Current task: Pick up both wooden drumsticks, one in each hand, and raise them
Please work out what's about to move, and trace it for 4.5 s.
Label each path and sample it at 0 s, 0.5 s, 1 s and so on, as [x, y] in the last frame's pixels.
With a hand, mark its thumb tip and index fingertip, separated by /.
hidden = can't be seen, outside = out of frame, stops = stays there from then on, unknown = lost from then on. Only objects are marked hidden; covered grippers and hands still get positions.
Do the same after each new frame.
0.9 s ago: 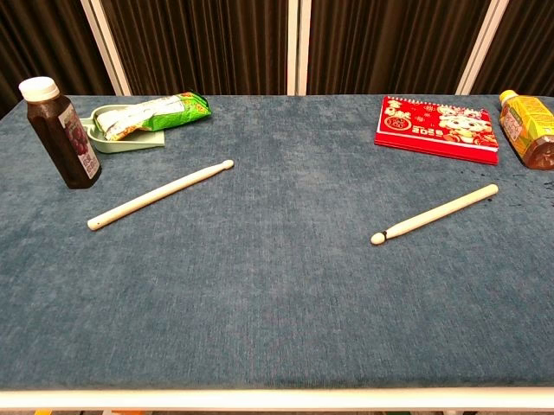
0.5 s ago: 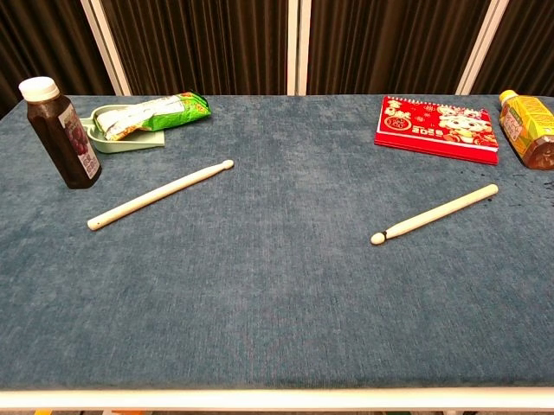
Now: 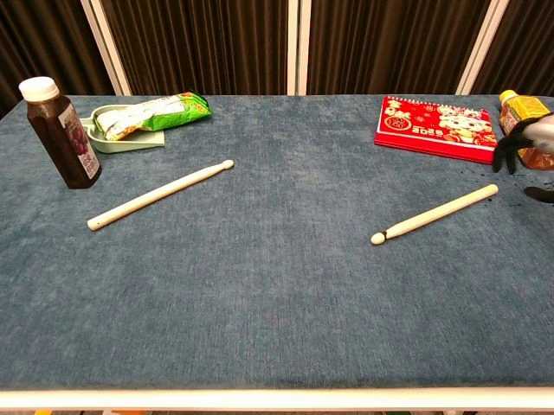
plain wooden drumstick: [161, 195] [161, 195] [161, 195] [161, 195] [161, 195] [161, 195] [161, 195] [157, 195] [177, 172] [262, 131]
wooden drumstick with black neck mark: [435, 214] [435, 214] [437, 206] [457, 151] [519, 72] [526, 83] [532, 94] [537, 108] [533, 124] [420, 145]
left robot hand: outside outside outside outside [117, 189]/[119, 164] [138, 203]/[127, 185] [147, 213]/[131, 199] [140, 214]/[128, 201] [153, 197]/[143, 186] [222, 176]/[210, 164]
right robot hand: [525, 191]/[496, 170] [480, 204]/[461, 189] [474, 199]/[462, 187] [485, 168]/[473, 156] outside outside outside outside outside [454, 190]/[449, 170]

